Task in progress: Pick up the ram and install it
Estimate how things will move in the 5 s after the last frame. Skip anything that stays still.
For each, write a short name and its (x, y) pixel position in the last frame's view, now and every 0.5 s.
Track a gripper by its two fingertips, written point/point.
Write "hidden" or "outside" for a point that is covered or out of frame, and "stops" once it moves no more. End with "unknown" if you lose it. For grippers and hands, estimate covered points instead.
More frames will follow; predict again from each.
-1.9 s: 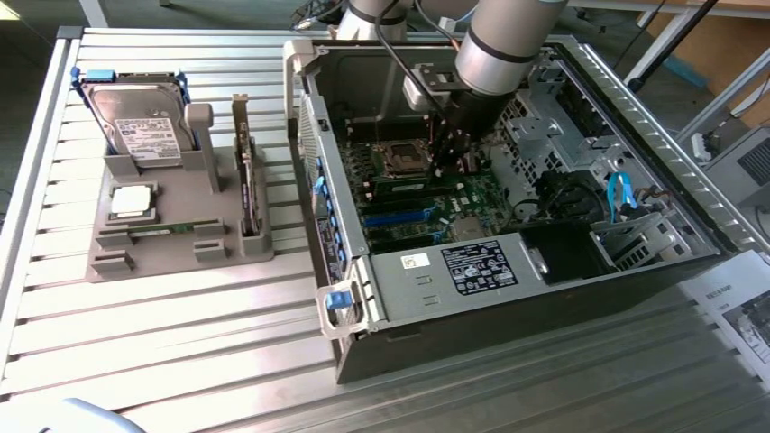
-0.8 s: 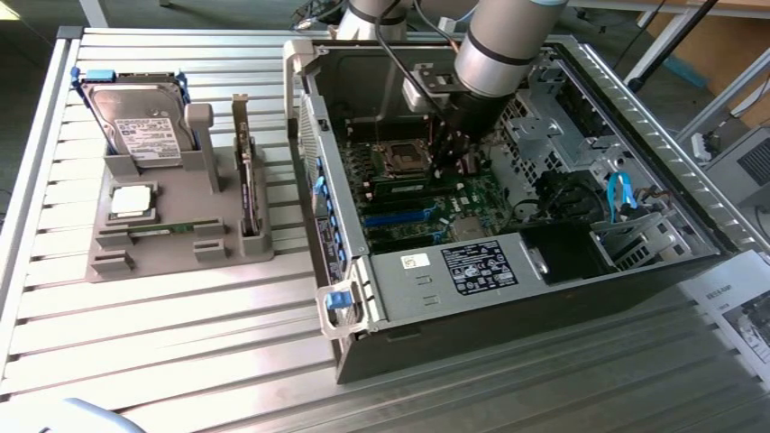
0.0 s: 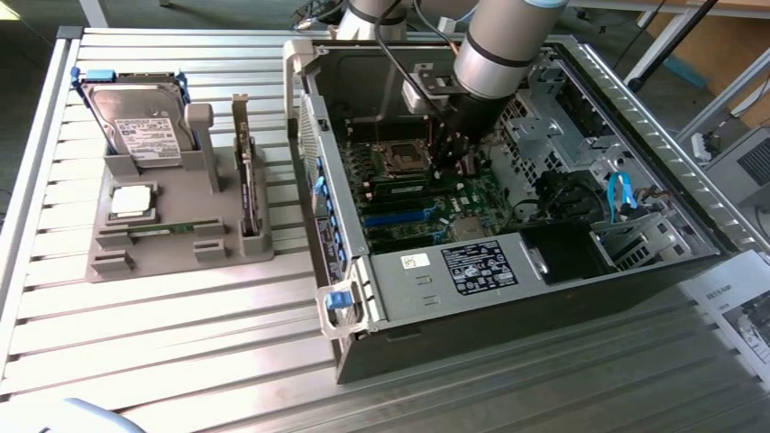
black robot gripper: (427, 182)/(430, 186) (430, 176)/(432, 181) (433, 171)/(435, 176) (436, 166)/(438, 171) (437, 163)/(439, 168) (438, 159)/(441, 164) (441, 155)/(443, 160) (442, 152)/(445, 156) (444, 148)/(446, 152) (446, 144)/(448, 148) (447, 140)/(450, 145)

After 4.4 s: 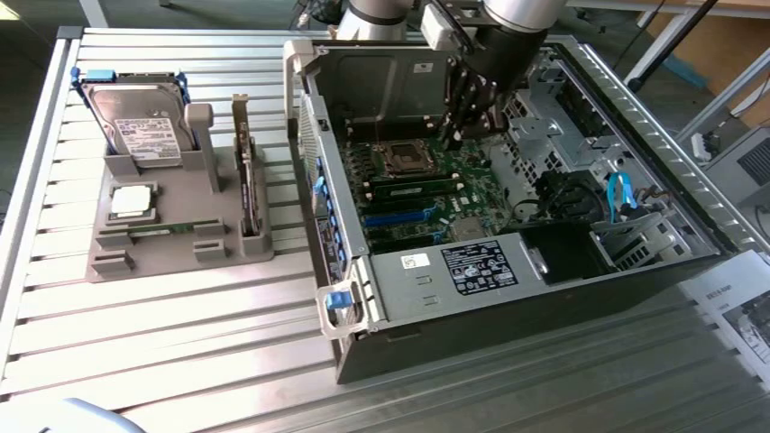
black robot gripper: (445, 144)/(448, 149) (447, 141)/(449, 145) (449, 137)/(451, 142) (451, 133)/(453, 138) (452, 130)/(455, 135) stops

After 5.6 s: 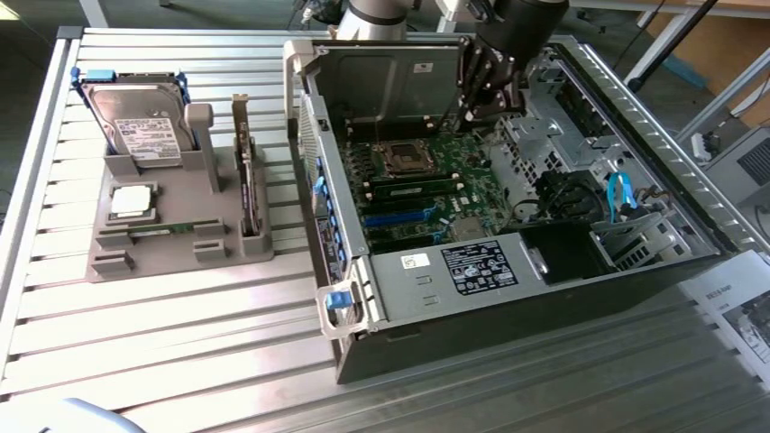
black robot gripper: (457, 125)/(460, 130) (461, 125)/(463, 130) (464, 125)/(466, 130) (467, 125)/(470, 130) (470, 125)/(472, 130) (472, 125)/(475, 130) (473, 125)/(475, 130) (473, 125)/(475, 130) (472, 126)/(474, 131) stops

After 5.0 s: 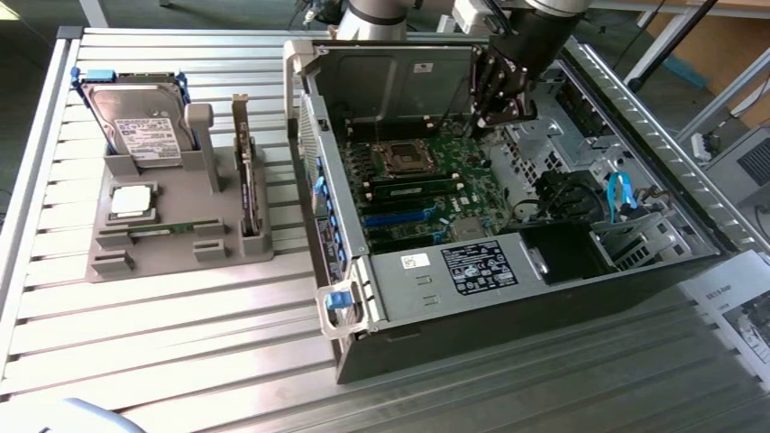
black robot gripper: (469, 131)/(472, 136) (468, 134)/(471, 139) (466, 137)/(469, 142) (465, 140)/(467, 145) (463, 144)/(465, 149) (461, 147)/(464, 152) (460, 151)/(462, 155) (458, 154)/(461, 159) (456, 158)/(459, 163) (454, 163)/(456, 167) (453, 166)/(455, 170)

